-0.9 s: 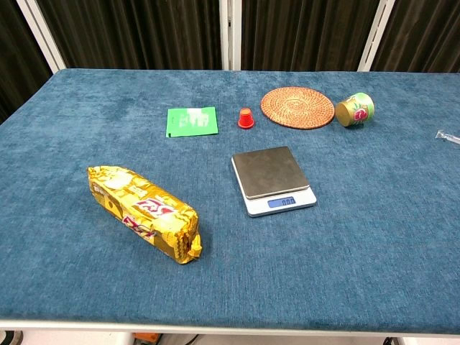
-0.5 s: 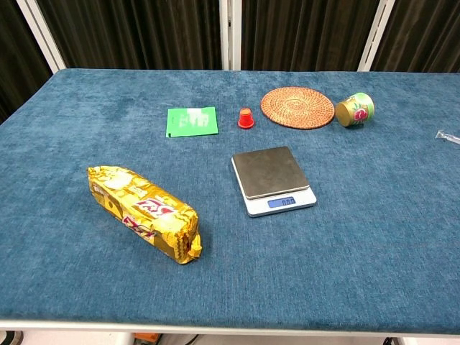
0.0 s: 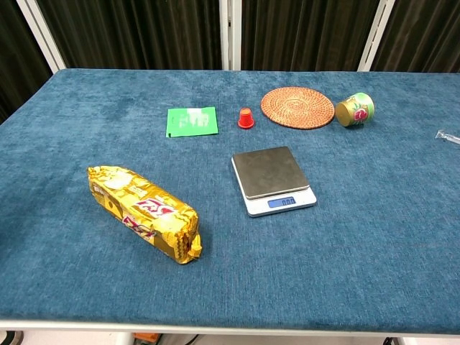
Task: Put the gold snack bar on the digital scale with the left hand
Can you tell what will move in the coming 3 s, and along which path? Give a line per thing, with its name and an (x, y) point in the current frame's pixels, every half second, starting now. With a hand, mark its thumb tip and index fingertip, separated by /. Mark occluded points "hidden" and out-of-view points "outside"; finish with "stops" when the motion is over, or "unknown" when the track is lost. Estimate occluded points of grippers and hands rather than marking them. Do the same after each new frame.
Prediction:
gold snack bar: (145, 213) (145, 213) (145, 214) (152, 210) (208, 168) (266, 157) (277, 168)
left robot hand: outside (59, 226)/(114, 130) (120, 235)/(173, 157) (149, 227)/(176, 194) (202, 182)/(223, 146) (267, 170)/(286, 136) (275, 178)/(298, 147)

